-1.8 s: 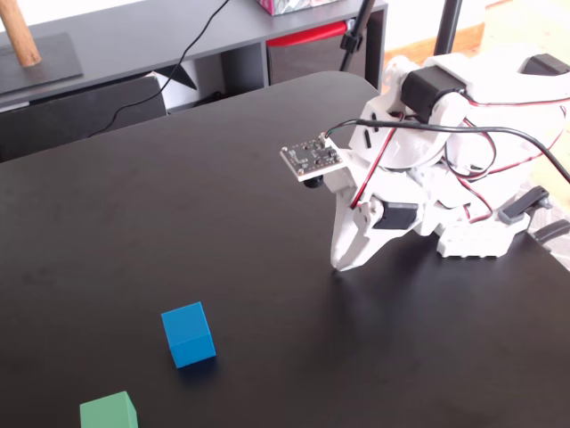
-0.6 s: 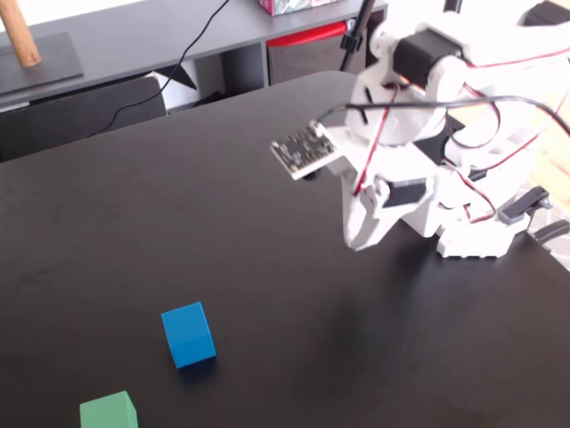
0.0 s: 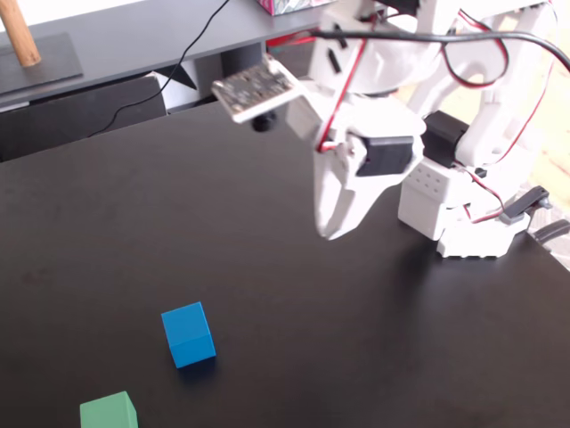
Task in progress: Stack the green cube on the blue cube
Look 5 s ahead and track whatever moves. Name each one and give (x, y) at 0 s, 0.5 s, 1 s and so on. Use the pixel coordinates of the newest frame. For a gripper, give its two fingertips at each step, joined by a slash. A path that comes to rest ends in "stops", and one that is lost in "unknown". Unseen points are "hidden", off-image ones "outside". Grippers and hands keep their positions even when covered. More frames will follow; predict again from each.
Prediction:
green cube: (110, 424) (110, 424) (110, 424) (110, 424) (110, 424) (110, 424) (110, 424) (110, 424) (110, 423) (117, 411) (125, 391)
gripper: (321, 235)/(321, 235) (240, 276)/(240, 276) (159, 348)/(159, 348) (109, 387)/(108, 409) (118, 381)/outside (120, 392)/outside (100, 403)/outside (103, 411)/outside (104, 412)/outside (107, 411)/outside (119, 392)/(119, 420)

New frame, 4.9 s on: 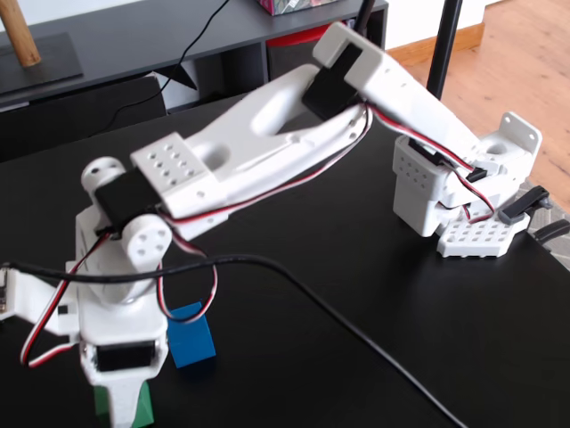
green cube: (123, 402) (135, 347) (147, 291) (160, 280) (174, 298) (179, 303) (181, 307) stops
gripper: (121, 400)/(121, 426) (123, 341)/(126, 367) (133, 272)/(138, 293) (150, 273)/(154, 294) (166, 296)/(170, 317) (172, 302)/(177, 324) (175, 307)/(180, 329) (154, 308)/(163, 353) (149, 303)/(158, 361) (155, 289)/(160, 327) (162, 222)/(163, 229)

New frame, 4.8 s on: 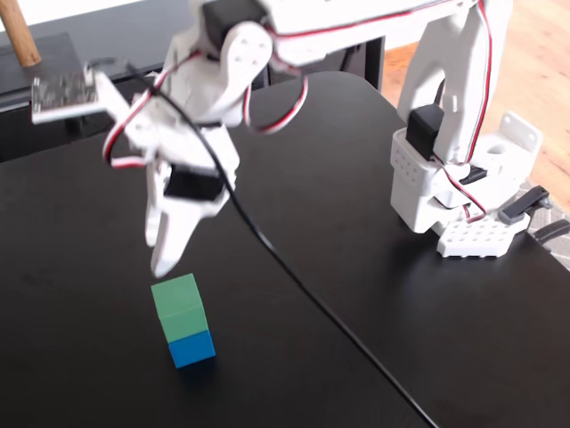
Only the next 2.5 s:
gripper: (156, 251)/(158, 267) (194, 169)/(194, 169) (274, 183)/(274, 183) (304, 228)/(304, 228) (306, 269)/(306, 269) (328, 265)/(328, 265)

